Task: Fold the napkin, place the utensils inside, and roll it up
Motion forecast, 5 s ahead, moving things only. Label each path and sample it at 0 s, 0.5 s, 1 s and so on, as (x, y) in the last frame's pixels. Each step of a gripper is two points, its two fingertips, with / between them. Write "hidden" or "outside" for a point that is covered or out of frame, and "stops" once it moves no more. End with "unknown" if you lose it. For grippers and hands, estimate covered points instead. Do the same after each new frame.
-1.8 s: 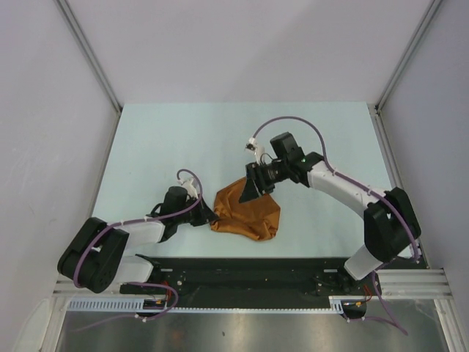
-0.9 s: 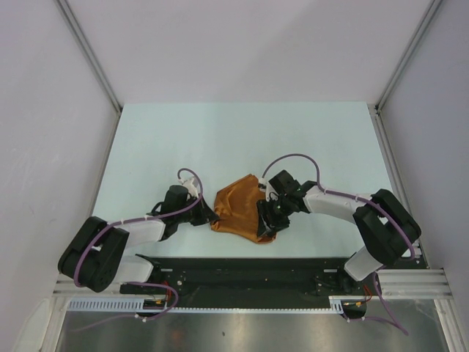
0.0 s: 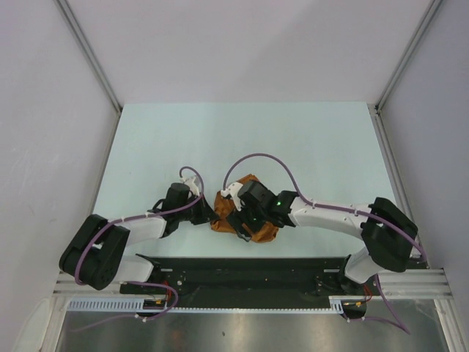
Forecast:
orange cloth napkin: (247, 211) (247, 211) (248, 213) (253, 224) (254, 224) (254, 224) (254, 224) (254, 223) (254, 220) (254, 221) (256, 224)
robot's left gripper: (218, 217)/(218, 217) (218, 217)/(218, 217) (211, 214)/(218, 212) (203, 213)/(214, 212) (210, 215)/(221, 215) (219, 212)/(225, 212) (222, 215)/(222, 215) (224, 214)/(224, 214) (225, 214)/(225, 214) (224, 213)/(225, 213) (210, 206)/(222, 206)
robot's right gripper: (239, 235)/(251, 219) (240, 241)/(249, 224) (242, 235)/(244, 232) (243, 243)/(244, 242) (244, 240)/(245, 240) (244, 238)/(245, 238) (243, 230)/(246, 232) (235, 226)/(245, 213) (236, 241)/(245, 222) (239, 236)/(242, 229) (240, 236)/(241, 235)

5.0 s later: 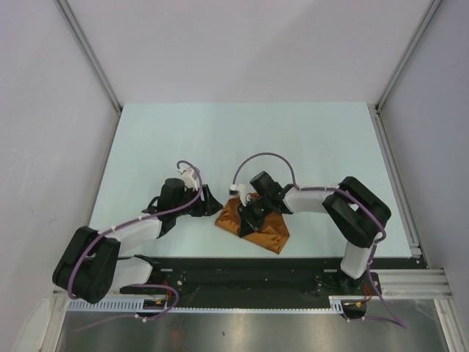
orange cloth napkin: (256, 224) (258, 227) (260, 225) (261, 225) (261, 225) (260, 227) (262, 229) (265, 226) stops
robot's left gripper: (210, 206)/(222, 206) (216, 211)/(227, 213) (227, 217)/(230, 218) (231, 216)/(231, 216) (232, 216)/(232, 216) (232, 216)/(232, 216) (229, 211)/(235, 211) (223, 205)/(233, 207) (229, 205)/(237, 207) (239, 208)/(239, 208) (242, 206)/(242, 206)
robot's right gripper: (240, 236)/(241, 235) (243, 237)/(244, 237) (245, 234)/(245, 234) (245, 230)/(249, 230) (246, 230)/(256, 220) (249, 240)/(260, 227) (253, 239)/(256, 236) (256, 236)/(258, 235) (257, 235)/(259, 235) (257, 235)/(259, 235) (258, 227)/(269, 225)

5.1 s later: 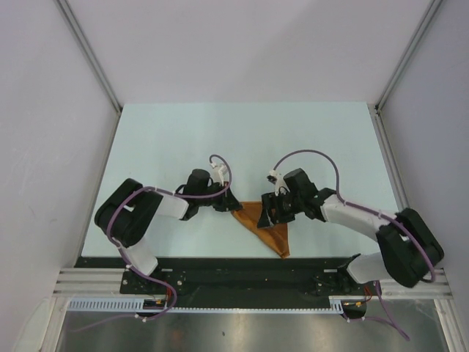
orange cloth napkin: (266, 224) (266, 224) (266, 224) (264, 227) (261, 225) (247, 225) (245, 227) (251, 227) stops
robot's left gripper: (242, 206)/(242, 206) (243, 207)/(243, 207) (245, 206)/(245, 206) (244, 195)/(251, 196) (223, 188)/(233, 187) (210, 189)/(220, 188) (207, 206)/(218, 205) (212, 211)/(223, 210) (223, 211)/(223, 211) (226, 208)/(226, 208) (228, 206)/(228, 206)
robot's right gripper: (258, 226)/(270, 222) (249, 239)/(263, 226) (252, 236)/(263, 224) (256, 233)/(268, 223) (257, 228)/(263, 224) (237, 228)/(240, 226) (239, 232)/(242, 230) (246, 230)/(249, 229) (245, 229)/(250, 228) (246, 219)/(259, 208) (243, 233)/(255, 215)

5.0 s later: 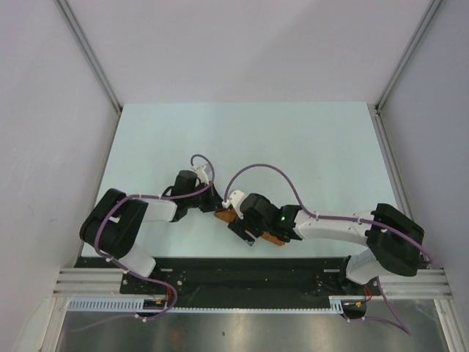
orange cloth napkin: (251, 227) (251, 224) (252, 219) (253, 218) (254, 217) (256, 216) (257, 216) hidden (258, 215) (257, 211) (257, 211)
robot's left gripper: (228, 206)/(228, 206) (229, 201)/(233, 200) (217, 186)/(229, 184) (222, 195)/(232, 195) (228, 200)/(235, 200) (234, 201)/(234, 201) (236, 199)/(236, 199) (236, 198)/(236, 198) (234, 195)/(238, 194) (218, 178)/(227, 175) (224, 195)/(233, 193)
robot's right gripper: (243, 233)/(255, 215) (247, 231)/(258, 215) (249, 223)/(254, 217) (250, 221)/(252, 219) (250, 219)/(252, 218) (250, 213)/(259, 208) (242, 221)/(253, 202) (249, 225)/(258, 206) (250, 220)/(257, 207) (247, 218)/(251, 213) (248, 214)/(251, 212)

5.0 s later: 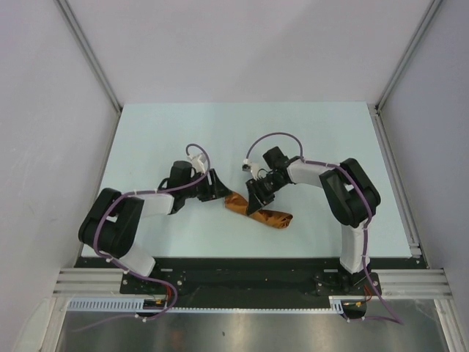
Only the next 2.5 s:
robot's left gripper: (223, 195)/(232, 193) (235, 199)/(235, 199) (239, 195)/(239, 195) (238, 193)/(242, 192) (211, 188)/(226, 182) (175, 179)/(195, 175)
robot's right gripper: (248, 214)/(251, 212) (248, 213)/(252, 211) (251, 210)/(264, 202) (254, 211)/(269, 198) (262, 195)/(280, 185) (288, 185)/(309, 182)

